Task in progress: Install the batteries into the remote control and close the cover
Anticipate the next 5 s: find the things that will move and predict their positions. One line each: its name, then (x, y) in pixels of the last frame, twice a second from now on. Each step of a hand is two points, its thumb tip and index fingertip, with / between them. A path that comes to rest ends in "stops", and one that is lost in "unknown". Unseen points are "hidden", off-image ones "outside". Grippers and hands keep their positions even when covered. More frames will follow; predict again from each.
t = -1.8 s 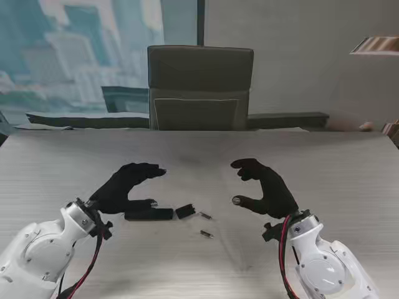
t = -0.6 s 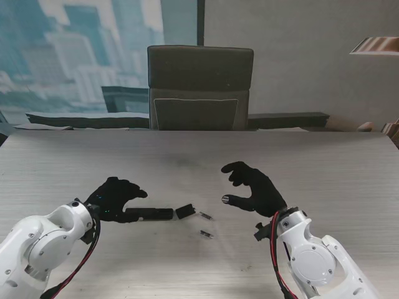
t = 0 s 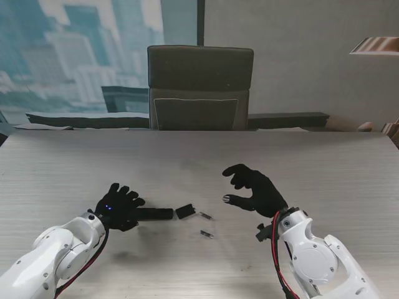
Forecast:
small battery: (206, 234) (206, 234) (206, 234) (206, 234) (206, 234) (206, 234) (206, 233) (188, 221) (172, 213) (168, 212) (167, 211)
left black-gloved robot hand: (137, 223)/(144, 203) (138, 220)/(145, 202) (138, 219)/(147, 201) (138, 219)/(147, 201) (138, 219)/(147, 201) (138, 219)/(147, 201) (138, 219)/(147, 201) (140, 219)/(148, 202) (141, 219)/(150, 202) stops
right black-gloved robot hand: (223, 199)/(223, 174) (217, 200)/(218, 181) (210, 212)/(212, 196) (206, 228)/(207, 212) (205, 238)/(203, 223) (206, 238)/(202, 227) (206, 236)/(201, 226) (189, 224)/(183, 214) (173, 216)/(167, 206) (169, 214)/(163, 205) (167, 213)/(163, 204)

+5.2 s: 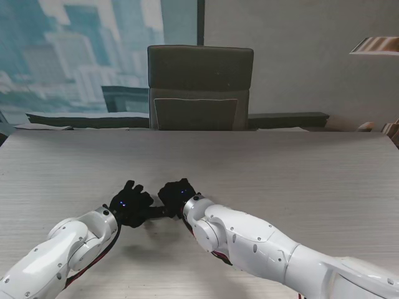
right black-gloved robot hand: (166, 213)/(163, 204) (163, 212)/(160, 204) (161, 212)/(159, 204) (160, 206)/(163, 195) (166, 202)/(170, 192) (167, 204)/(171, 194) (169, 209)/(168, 200) (170, 211)/(167, 203) (170, 212)/(165, 203) (169, 212)/(164, 203) (169, 209)/(166, 199)

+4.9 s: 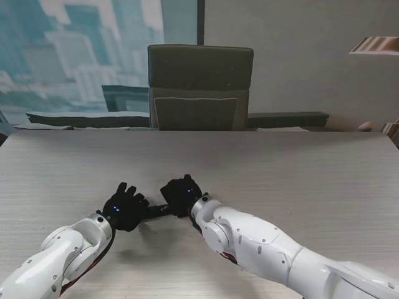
robot's right hand: (173, 202) (177, 198) (173, 200) (176, 201) (175, 200) (179, 201) (178, 206) (175, 208) (177, 204) (179, 209) (178, 212)

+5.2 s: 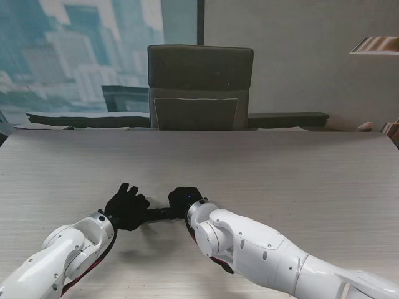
right black-gloved robot hand: (168, 212)/(171, 204) (167, 212)/(169, 204) (166, 212)/(168, 203) (164, 211)/(167, 202) (164, 211)/(167, 202) (163, 210)/(167, 202) (162, 210)/(165, 201) (159, 209)/(162, 200) stops

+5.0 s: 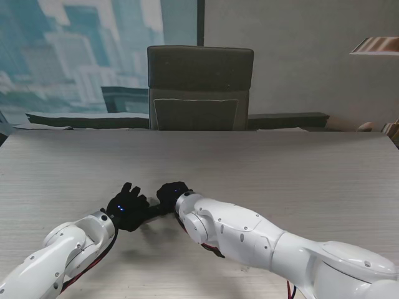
black battery cover: hidden hidden (185, 210) (185, 210) (185, 210) (182, 206) (178, 202) (180, 204) (182, 207) stops
right black-gloved robot hand: (158, 207)/(160, 199) (159, 206)/(161, 197) (166, 198)/(171, 187) (173, 202)/(178, 191) (166, 204)/(172, 194) (166, 203)/(170, 194) (165, 202)/(168, 194) (178, 207)/(179, 195) (192, 212)/(190, 197) (203, 216)/(199, 198) (204, 217)/(199, 202)

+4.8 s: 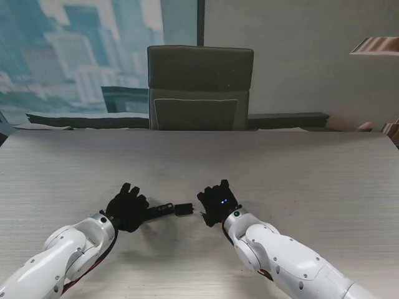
small battery: (206, 216) (206, 216) (208, 218) (188, 213) (164, 214) (159, 213) stops
right black-gloved robot hand: (204, 216)/(200, 200) (204, 219)/(198, 206) (207, 222)/(201, 212) (190, 216)/(183, 206) (165, 217)/(160, 206) (160, 216)/(155, 206) stops

